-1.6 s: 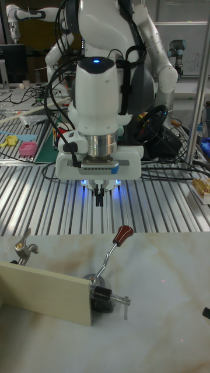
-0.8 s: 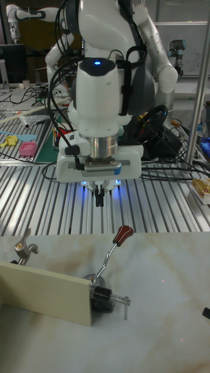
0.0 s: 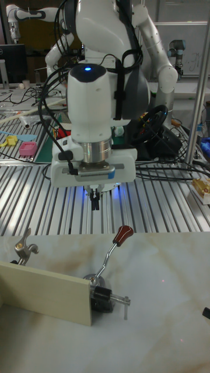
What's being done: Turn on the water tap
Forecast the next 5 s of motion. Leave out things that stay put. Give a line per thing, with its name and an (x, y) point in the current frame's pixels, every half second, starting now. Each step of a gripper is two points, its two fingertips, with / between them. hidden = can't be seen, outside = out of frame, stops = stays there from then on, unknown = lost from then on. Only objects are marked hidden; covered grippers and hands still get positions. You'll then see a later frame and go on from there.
black two-finger robot gripper: (94, 210)/(97, 209) (91, 211)/(95, 211) (88, 213)/(92, 212) (86, 214)/(90, 214) (80, 217)/(84, 217) (75, 220)/(79, 220) (70, 225)/(74, 225) (67, 233)/(71, 233) (66, 239)/(70, 239) (67, 241)/(72, 241) (69, 242)/(73, 242)

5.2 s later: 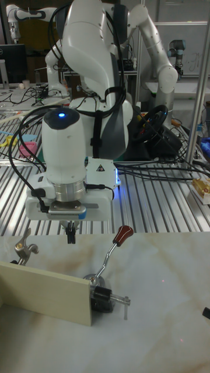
black two-finger robot gripper: (70, 243)/(74, 243) (70, 243)/(74, 243) (69, 242)/(73, 242) (66, 242)/(70, 243) (64, 243)/(68, 243) (61, 244)/(65, 244) (61, 244)/(65, 244) (56, 243)/(60, 244) (44, 242)/(49, 242) (39, 236)/(44, 236) (36, 234)/(41, 235)

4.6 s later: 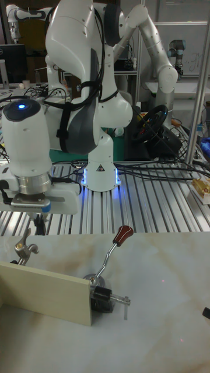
black two-finger robot gripper: (39, 235)/(43, 235) (36, 234)/(40, 235) (33, 234)/(37, 234) (30, 234)/(34, 235) (27, 236)/(31, 236) (25, 237)/(29, 237) (23, 237)/(27, 237) (20, 238)/(25, 238) (17, 238)/(22, 238) (15, 239)/(20, 239) (14, 240)/(18, 240)

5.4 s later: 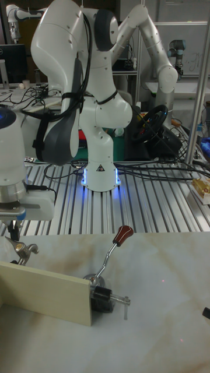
black two-finger robot gripper: (13, 240)/(17, 241) (12, 241)/(16, 241) (11, 241)/(16, 241) (10, 240)/(15, 241) (9, 239)/(13, 239) (7, 237)/(12, 238) (7, 238)/(11, 239) (6, 239)/(10, 240) (5, 241)/(10, 241) (5, 242)/(10, 243) (5, 244)/(10, 244)

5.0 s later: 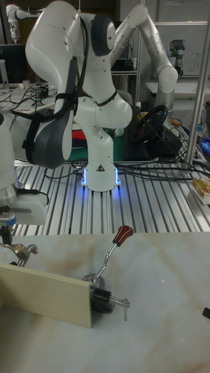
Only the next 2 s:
black two-finger robot gripper: (5, 244)/(10, 244) (7, 242)/(11, 243) (11, 233)/(16, 234) (16, 222)/(21, 223) (21, 211)/(26, 212)

